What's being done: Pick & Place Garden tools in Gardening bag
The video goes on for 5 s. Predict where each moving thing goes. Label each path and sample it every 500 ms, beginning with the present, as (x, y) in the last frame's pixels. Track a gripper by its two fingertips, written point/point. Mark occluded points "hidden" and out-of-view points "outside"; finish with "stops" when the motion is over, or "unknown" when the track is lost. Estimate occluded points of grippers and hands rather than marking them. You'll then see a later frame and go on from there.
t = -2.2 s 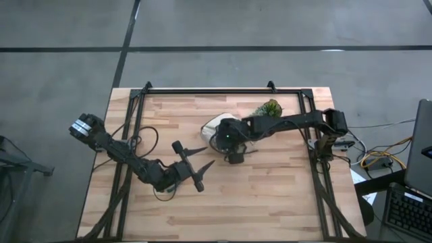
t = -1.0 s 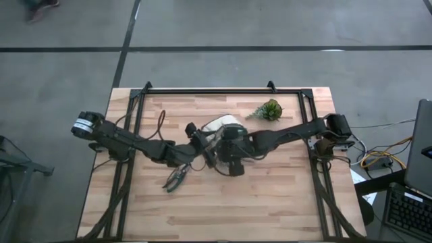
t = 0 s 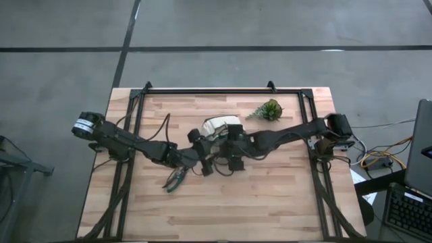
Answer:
wooden-handled mini fork: hidden (207, 161) (207, 161) (206, 161) (205, 160) (205, 158) (203, 161) (202, 165) (202, 167) (201, 169) (201, 172)
robot's left gripper: (216, 142)/(220, 153) (215, 132)/(219, 143) (220, 130)/(223, 141) (220, 127)/(224, 137) (219, 126)/(224, 135) (220, 128)/(224, 136) (220, 128)/(224, 136) (219, 127)/(223, 135) (217, 129)/(221, 138) (215, 132)/(218, 142) (210, 133)/(213, 143)
robot's right gripper: (226, 152)/(225, 143) (231, 164)/(231, 155) (230, 159)/(230, 152) (229, 155)/(229, 148) (225, 152)/(225, 148) (226, 148)/(226, 145) (226, 146)/(226, 146) (229, 150)/(229, 150) (228, 156)/(228, 156) (230, 155)/(230, 155) (228, 149)/(228, 149)

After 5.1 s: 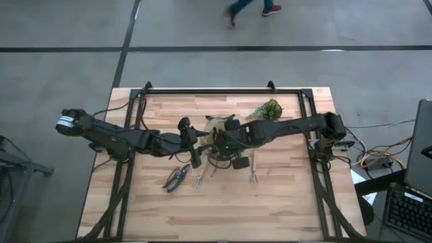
canvas gardening bag: (222, 136) (229, 148) stops
green pruning shears: (178, 178) (178, 178) (178, 178) (178, 178) (178, 178) (178, 178) (179, 178) (182, 180) stops
robot's left gripper: (209, 133)/(213, 143) (210, 135)/(213, 145) (214, 143)/(216, 153) (213, 144)/(215, 154) (192, 150)/(194, 159) (175, 173)/(176, 183) (175, 179)/(171, 187) (181, 181)/(176, 188) (184, 181)/(185, 190) (178, 183)/(179, 187) (177, 183)/(177, 185)
robot's right gripper: (228, 146)/(228, 146) (232, 140)/(232, 140) (229, 133)/(229, 133) (229, 136)/(229, 136) (240, 135)/(240, 135) (246, 138)/(246, 135) stops

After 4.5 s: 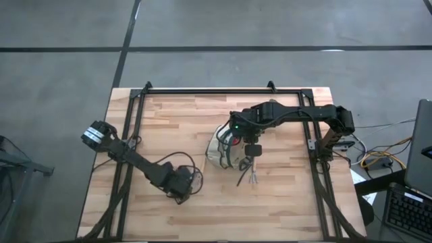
green pruning shears: (186, 182) (185, 180) (188, 169) (195, 157) (197, 154) (199, 152) (200, 153) (203, 154) (204, 164) (218, 156) (229, 160)
robot's left gripper: (178, 183)/(179, 187) (177, 183)/(177, 185) (184, 167)/(185, 168) (189, 159)/(191, 160) (193, 157)/(195, 159) (195, 155)/(196, 156) (197, 156)/(198, 157) (198, 156)/(200, 158) (193, 141)/(196, 147) (193, 135)/(196, 141) (199, 137)/(202, 143)
robot's right gripper: (245, 139)/(245, 137) (247, 138)/(246, 137) (240, 141)/(240, 139) (224, 160)/(224, 158) (209, 171)/(209, 170) (199, 172)/(196, 168) (196, 167)/(194, 164) (197, 164)/(196, 163) (200, 163)/(200, 162) (212, 154)/(213, 152) (225, 160)/(224, 158)

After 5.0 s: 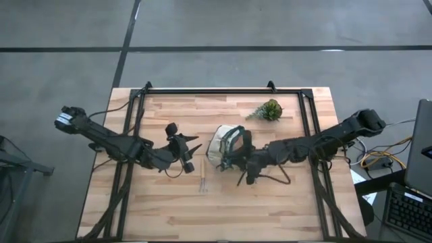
canvas gardening bag: (229, 146) (229, 146) (230, 145) (231, 144) (232, 144) (233, 143) (234, 143) (235, 141) stops
green pruning shears: (229, 160) (228, 156) (226, 152) (225, 148) (225, 143) (225, 141) (225, 142) (226, 142) (225, 140) stops
robot's left gripper: (199, 137)/(202, 143) (209, 147)/(211, 154) (219, 149)/(221, 156) (215, 152)/(217, 159) (221, 149)/(223, 156) (218, 139)/(221, 145) (224, 141)/(226, 148) (223, 139)/(226, 145) (223, 140)/(223, 143) (221, 140)/(221, 142) (222, 144)/(222, 145)
robot's right gripper: (224, 160)/(224, 158) (225, 155)/(224, 153) (223, 151)/(222, 150) (223, 149)/(222, 147) (223, 145)/(222, 143) (223, 144)/(222, 142) (223, 145)/(223, 143) (223, 144)/(223, 143) (223, 144)/(223, 139) (229, 148)/(228, 140) (233, 159)/(232, 153)

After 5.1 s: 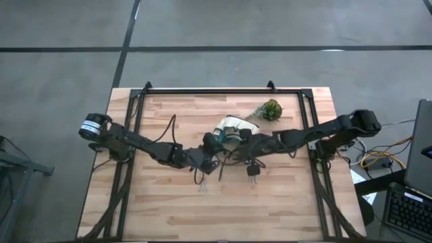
robot's left gripper: (223, 145)/(222, 146) (223, 148)/(222, 149) (223, 150)/(222, 152) (223, 153)/(222, 154) stops
robot's right gripper: (233, 160)/(232, 154) (233, 160)/(233, 153) (234, 157)/(235, 150) (234, 150)/(235, 147) (236, 150)/(237, 147) (236, 149)/(237, 146) (237, 144)/(237, 144) (237, 148)/(237, 148) (236, 153)/(237, 151) (236, 148)/(238, 142) (235, 145)/(237, 140)

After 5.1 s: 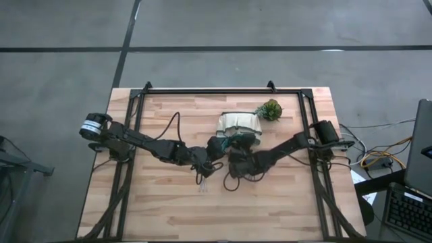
canvas gardening bag: (239, 134) (239, 134) (240, 138) (243, 150) (243, 155) (242, 160) (245, 165) stops
green pruning shears: (227, 142) (228, 141) (228, 141) (230, 144) (231, 146) (233, 153) (235, 158) (236, 161) stops
wooden-handled mini rake: (254, 167) (254, 167) (254, 167) hidden (252, 184) stops
robot's left gripper: (224, 154)/(223, 155) (224, 154)/(223, 155) (224, 154)/(223, 155) (228, 156)/(227, 157) (229, 154)/(229, 156) (229, 159)/(229, 161) (231, 164)/(230, 166) (230, 165)/(229, 167) (229, 161)/(228, 163) stops
robot's right gripper: (235, 144)/(237, 140) (237, 140)/(237, 139) (237, 147)/(237, 147) (238, 160)/(238, 160) (242, 166)/(242, 166) (248, 169)/(248, 169) (252, 174)/(252, 174) stops

